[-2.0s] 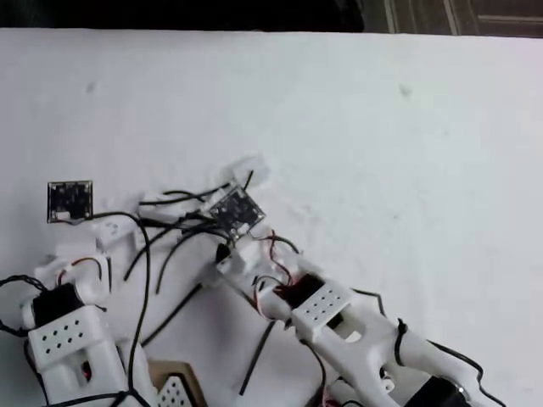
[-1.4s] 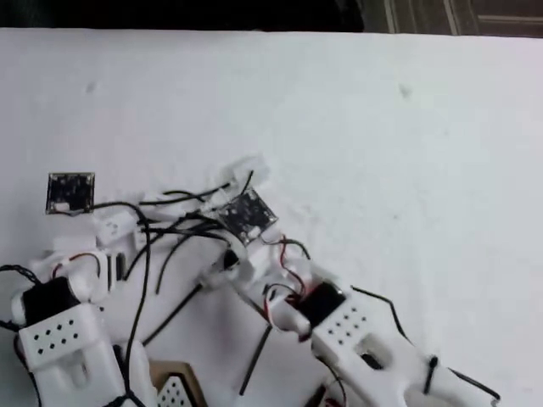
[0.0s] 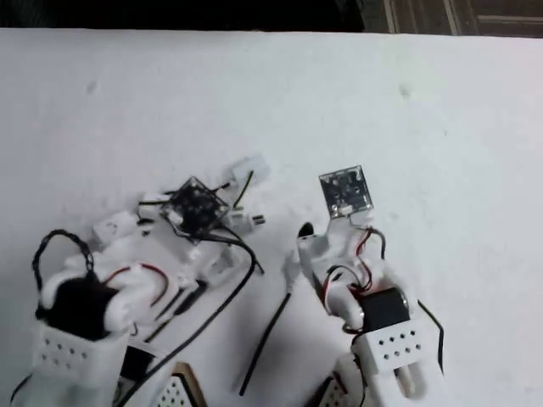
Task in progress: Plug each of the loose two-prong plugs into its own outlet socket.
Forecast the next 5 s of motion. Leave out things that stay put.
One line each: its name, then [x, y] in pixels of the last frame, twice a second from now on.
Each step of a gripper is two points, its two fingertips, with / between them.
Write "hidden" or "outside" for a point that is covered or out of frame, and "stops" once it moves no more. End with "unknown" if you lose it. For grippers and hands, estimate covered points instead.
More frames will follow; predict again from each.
white outlet socket with black cord: [219, 270] [219, 270] [217, 268] [216, 233] [216, 176] [217, 120] [225, 110] [235, 113] stops
white two-prong plug with curved cord: [227, 251] hidden hidden hidden hidden [219, 83] [228, 86] [239, 90] [244, 91] stops
white outlet socket with black cord: [248, 172] [248, 172] [248, 172] [247, 172] [247, 173] [246, 174] [244, 169] [242, 162] stops
left gripper: [204, 254]/[219, 273] [206, 256]/[223, 277] [207, 258]/[222, 278] [209, 224]/[223, 244] [211, 168]/[226, 187] [213, 111]/[229, 130] [215, 99]/[231, 120] [217, 99]/[233, 121] [221, 110]/[237, 133] [225, 128]/[242, 151] [229, 147]/[247, 170]
right gripper: [306, 224]/[331, 223] [311, 222]/[336, 221] [321, 218]/[346, 219] [325, 215]/[351, 217] [323, 215]/[349, 217] [320, 215]/[347, 217] stops

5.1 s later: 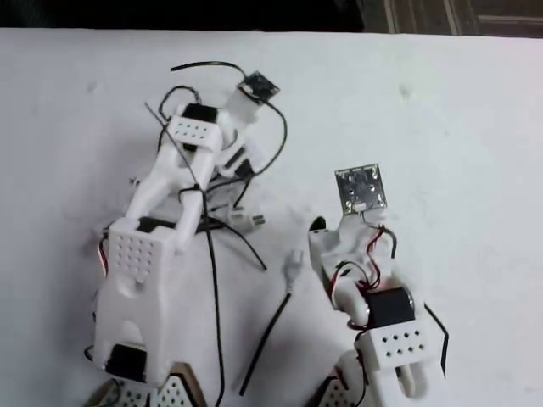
white outlet socket with black cord: [241, 159] [247, 148] [242, 145] [227, 167] [213, 199] [199, 231] [200, 241] [206, 238] [210, 237] [209, 251] [208, 261]
left gripper: [230, 151]/[249, 174] [241, 139]/[256, 159] [235, 136]/[249, 156] [219, 158]/[234, 179] [205, 191]/[219, 211] [190, 223]/[204, 244] [185, 234]/[199, 256] [185, 233]/[200, 257] [190, 234]/[206, 256] [198, 248]/[213, 272] [201, 253]/[216, 276]

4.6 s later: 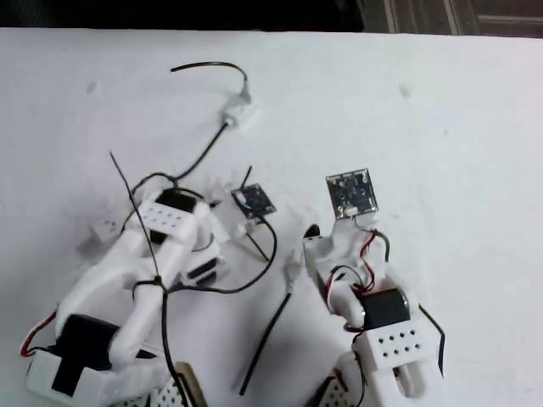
white outlet socket with black cord: [209, 254] [208, 262] [207, 270] [209, 276] stops
white two-prong plug with straight cord: [292, 271] [292, 271] [292, 271] [292, 271] [292, 271] [293, 274] [295, 279] [297, 284] [320, 253] [329, 243] [322, 253]
left gripper: [199, 252]/[214, 276] [201, 254]/[217, 276] [203, 255]/[220, 276] [174, 242]/[189, 264] [147, 253]/[159, 267] [135, 257]/[146, 269] stops
right gripper: [313, 225]/[338, 224] [313, 225]/[338, 224] [313, 225]/[338, 224] [312, 228]/[335, 226] [294, 260]/[313, 248] [288, 278]/[301, 261] [289, 285]/[296, 268] [290, 293]/[292, 276] [312, 261]/[318, 245] [321, 241]/[333, 227] [314, 243]/[329, 228]

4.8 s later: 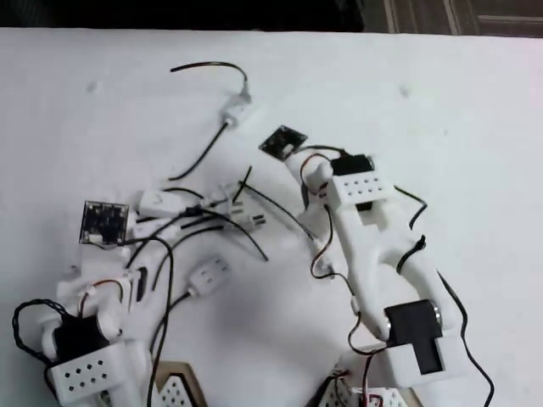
white two-prong plug with straight cord: [323, 254] [320, 250] [317, 247] [316, 243] [311, 238] [282, 225] [260, 234] [247, 252] [238, 247] [238, 253] [238, 258]
left gripper: [134, 256]/[145, 269] [134, 256]/[145, 269] [134, 256]/[145, 269] [134, 256]/[145, 269] [133, 252]/[146, 262] [130, 230]/[153, 231] [141, 212]/[178, 216] [169, 209]/[218, 230] [168, 221]/[215, 242] [137, 231]/[175, 242] [107, 240]/[134, 241]
right gripper: [314, 239]/[330, 226] [315, 249]/[328, 231] [316, 259]/[325, 237] [315, 259]/[324, 237] [306, 245]/[317, 230] [275, 234]/[289, 218] [246, 236]/[262, 221] [229, 250]/[246, 236] [229, 252]/[244, 239] [229, 257]/[244, 244] [229, 262]/[243, 250]

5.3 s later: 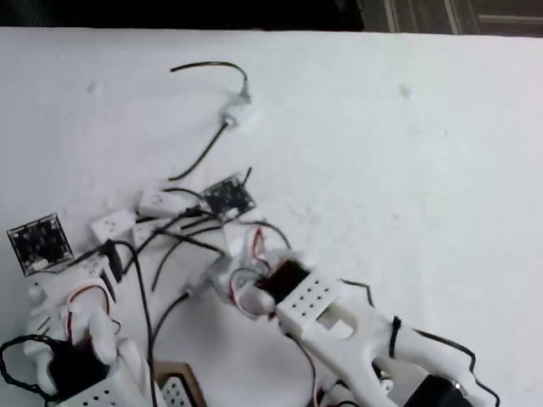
white outlet socket with black cord: [209, 276] [209, 276] [209, 276] [209, 276] [209, 278] [212, 286] [216, 293] [216, 293] [216, 287] [209, 287] [202, 289]
white two-prong plug with straight cord: [238, 261] [238, 258] [238, 255] [233, 256] [234, 258] [230, 268] [227, 269] [222, 268] [230, 265] [227, 266] [219, 267]
left gripper: [89, 246]/[110, 241] [89, 246]/[110, 241] [89, 246]/[110, 241] [89, 246]/[110, 241] [90, 246]/[111, 241] [92, 246]/[112, 241] [92, 246]/[112, 241] [92, 246]/[113, 242] [115, 242]/[136, 238] [125, 243]/[146, 241] [130, 246]/[151, 245]
right gripper: [229, 265]/[243, 254] [229, 263]/[243, 250] [229, 260]/[243, 247] [225, 262]/[238, 249] [227, 265]/[238, 251] [225, 276]/[234, 260] [222, 277]/[232, 261] [218, 277]/[227, 260] [222, 272]/[233, 257] [218, 273]/[230, 258] [213, 276]/[224, 260]

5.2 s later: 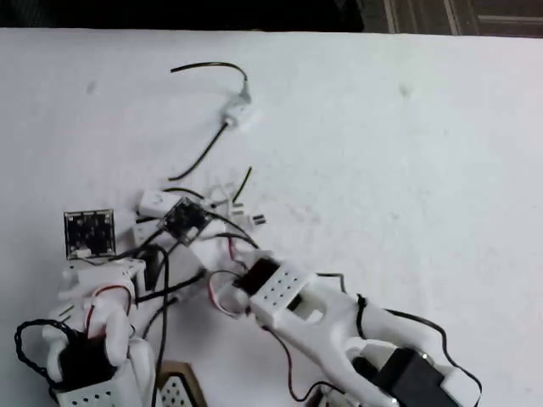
white outlet socket with black cord: [199, 290] [246, 197] [285, 147] [318, 125] hidden [318, 125] stops
white two-prong plug with straight cord: [216, 268] [262, 183] [298, 130] [327, 98] hidden [331, 115] stops
white two-prong plug with curved cord: [243, 223] [243, 223] [243, 223] [243, 223] [243, 223] [243, 223] hidden [246, 231] [247, 230] [247, 216] [256, 201]
left gripper: [132, 248]/[153, 247] [132, 248]/[152, 247] [132, 248]/[152, 247] [132, 248]/[152, 247] [133, 248]/[154, 247] [133, 248]/[154, 247] [133, 248]/[154, 247] [133, 248]/[154, 247] [133, 248]/[153, 247] [122, 243]/[150, 241] [72, 222]/[136, 214]
right gripper: [210, 276]/[221, 261] [253, 191]/[268, 178] [288, 138]/[305, 129] [316, 107]/[336, 103] [258, 173]/[269, 148] [223, 227]/[238, 202] [230, 241]/[242, 214] [241, 239]/[249, 219] [242, 238]/[249, 222] [243, 225]/[250, 208] [249, 210]/[259, 193]

